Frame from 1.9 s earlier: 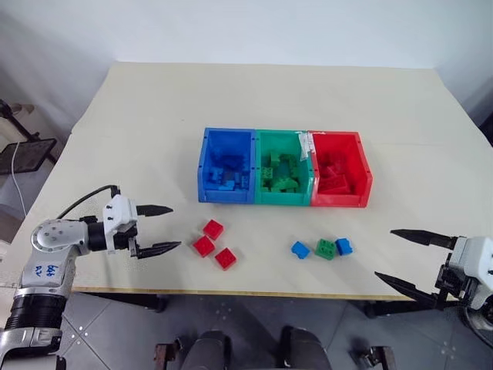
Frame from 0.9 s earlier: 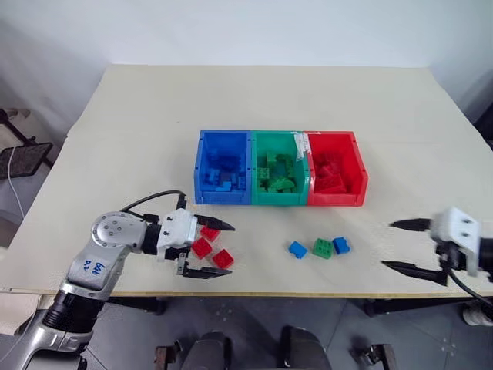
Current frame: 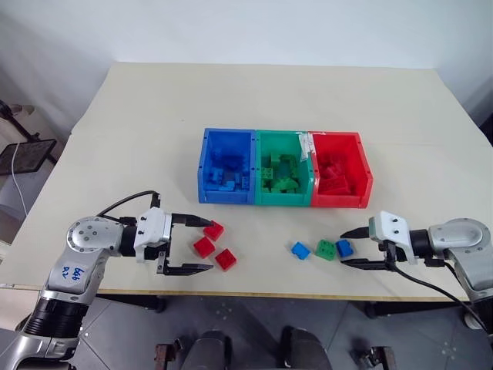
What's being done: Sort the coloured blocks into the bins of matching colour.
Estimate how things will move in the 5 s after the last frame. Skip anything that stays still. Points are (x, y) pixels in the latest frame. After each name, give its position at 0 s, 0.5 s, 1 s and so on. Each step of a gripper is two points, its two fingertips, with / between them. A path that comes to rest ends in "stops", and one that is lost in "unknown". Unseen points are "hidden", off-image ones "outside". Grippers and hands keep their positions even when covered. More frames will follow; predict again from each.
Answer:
blue block: (344, 248) (344, 247) (282, 173) (225, 160) (229, 159) stops
green block: (326, 250) (327, 250) (320, 248) (317, 247) (320, 248) (322, 248) (325, 248) (313, 198) (284, 166) (277, 162) (276, 162)
red block: (226, 260) (226, 260) (220, 262) (216, 264) (219, 262) stops
red block: (204, 247) (204, 247) (197, 250) (194, 251) (197, 250) stops
red block: (213, 230) (214, 230) (206, 232) (203, 234) (206, 232) stops
left gripper: (214, 224)/(214, 266) (216, 221)/(215, 263) (178, 201)/(190, 235) (171, 202)/(186, 236) (211, 204)/(220, 241) (231, 208)/(236, 248) (231, 213)/(235, 253) (218, 210)/(224, 249) (197, 198)/(209, 235) (215, 206)/(222, 245) (236, 209)/(240, 250)
right gripper: (340, 236)/(340, 261) (339, 238)/(339, 256) (283, 164)/(277, 183) (239, 146)/(227, 170) (330, 191)/(317, 223) (364, 224)/(352, 254) (326, 234)/(321, 254) (312, 189)/(304, 206) (294, 147)/(278, 170) (343, 183)/(329, 214) (367, 211)/(356, 246)

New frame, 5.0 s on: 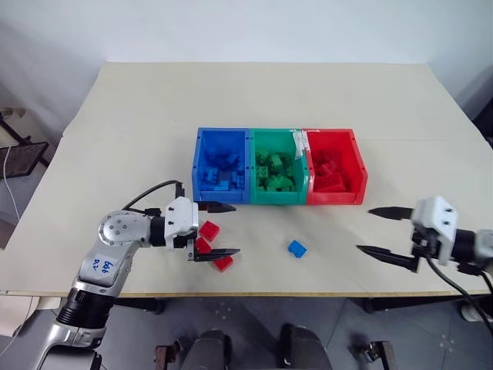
blue block: (233, 159) (236, 158) (235, 158) (228, 159) (225, 160) (226, 160) (232, 159) (238, 158) (246, 157) hidden hidden
green block: (276, 162) (279, 162) (278, 161) hidden hidden (269, 162) (276, 162) (281, 162) (289, 163) hidden hidden
light blue block: (297, 249) (300, 250) (295, 236) (248, 164) (228, 162) (218, 176) (223, 178) (228, 177) (235, 176) hidden hidden
red block: (222, 261) (224, 260) (224, 260) (219, 263) (217, 264) (217, 263) (222, 261) (226, 260) (285, 220) (339, 162) (334, 165)
left gripper: (236, 209)/(240, 250) (211, 217)/(217, 256) (205, 214)/(211, 254) (177, 208)/(192, 241) (170, 205)/(186, 237) (171, 204)/(184, 237) (207, 226)/(203, 264) (233, 237)/(222, 270) (283, 210)/(280, 229) (340, 142)/(350, 159) (265, 168)/(276, 192)
right gripper: (367, 211)/(356, 246) (310, 229)/(302, 257) (294, 227)/(288, 243) (250, 157)/(241, 169) (272, 166)/(264, 189) (333, 204)/(325, 240) (339, 232)/(337, 277) (336, 249)/(337, 298) (363, 232)/(347, 270) (422, 203)/(382, 224) (387, 214)/(361, 244)

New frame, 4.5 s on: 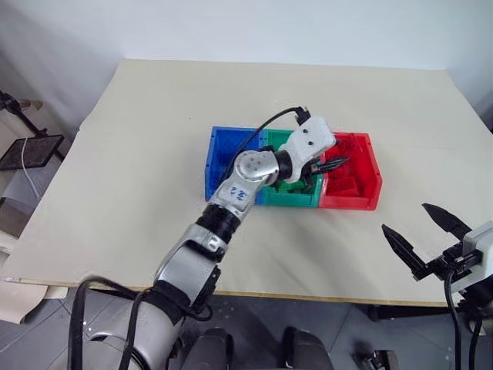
red block: (339, 162) (334, 165) (328, 169) (325, 171) (325, 171) (325, 171) (329, 172) (330, 172) (330, 171) (318, 170) (323, 171)
red block: hidden hidden hidden (204, 248) (204, 248) (205, 251) (256, 208) (340, 171) (337, 166) (327, 165) (332, 166)
left gripper: (340, 142)/(350, 159) (265, 168)/(276, 192) (190, 194)/(202, 225) (163, 221)/(172, 257) (193, 230)/(208, 261) (201, 242)/(213, 260) (252, 200)/(260, 219) (337, 163)/(346, 182) (337, 146)/(354, 171) (216, 186)/(228, 220) (159, 213)/(174, 244)
right gripper: (422, 203)/(382, 224) (387, 214)/(361, 244) (352, 225)/(340, 263) (330, 229)/(326, 272) (324, 232)/(321, 275) (323, 235)/(319, 277) (366, 228)/(346, 262) (408, 220)/(371, 244) (397, 220)/(358, 244) (344, 210)/(323, 245) (319, 222)/(311, 262)

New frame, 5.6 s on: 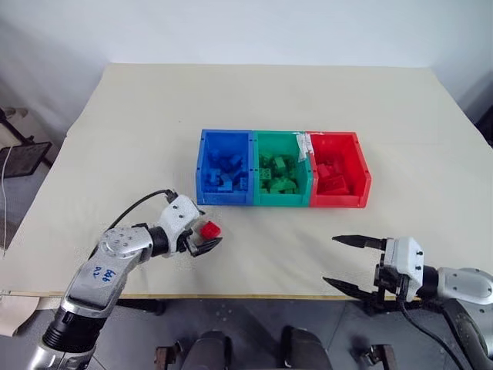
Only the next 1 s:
red block: (210, 230) (281, 199) (352, 167)
left gripper: (205, 214)/(223, 237) (277, 186)/(290, 206) (349, 159)/(357, 175)
right gripper: (332, 238)/(322, 277) (362, 235)/(338, 266) (392, 231)/(354, 254)

